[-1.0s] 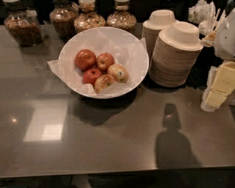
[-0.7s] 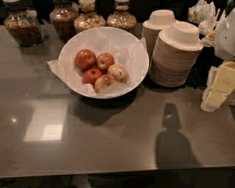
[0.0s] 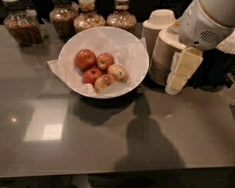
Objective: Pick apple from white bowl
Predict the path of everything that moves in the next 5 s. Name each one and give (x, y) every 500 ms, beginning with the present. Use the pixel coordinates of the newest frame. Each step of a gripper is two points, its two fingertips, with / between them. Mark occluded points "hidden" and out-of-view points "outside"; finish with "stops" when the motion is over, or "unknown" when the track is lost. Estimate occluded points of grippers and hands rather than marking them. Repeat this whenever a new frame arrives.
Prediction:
robot gripper with yellow fingers: (171, 91)/(168, 30) (145, 79)/(140, 20) (141, 79)/(138, 19) (121, 77)/(124, 23) (102, 75)/(109, 28) (93, 76)/(102, 32) (88, 76)/(97, 35) (86, 75)/(93, 38) (83, 74)/(90, 40) (81, 75)/(87, 44) (80, 74)/(86, 46)

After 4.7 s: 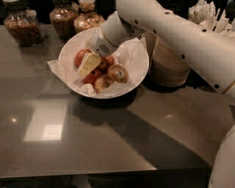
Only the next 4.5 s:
large red apple: (85, 60) (85, 60) (85, 60) (84, 61) (84, 62) (87, 55) (92, 46) (96, 42) (98, 46) (102, 51)
robot gripper with yellow fingers: (81, 75)/(86, 45) (80, 74)/(86, 47) (80, 73)/(86, 49) (79, 72)/(86, 50) (79, 71)/(86, 52) (82, 65)/(89, 45) (88, 57)/(92, 35) (92, 55)/(94, 31) (93, 59)/(97, 34) (97, 66)/(101, 38)

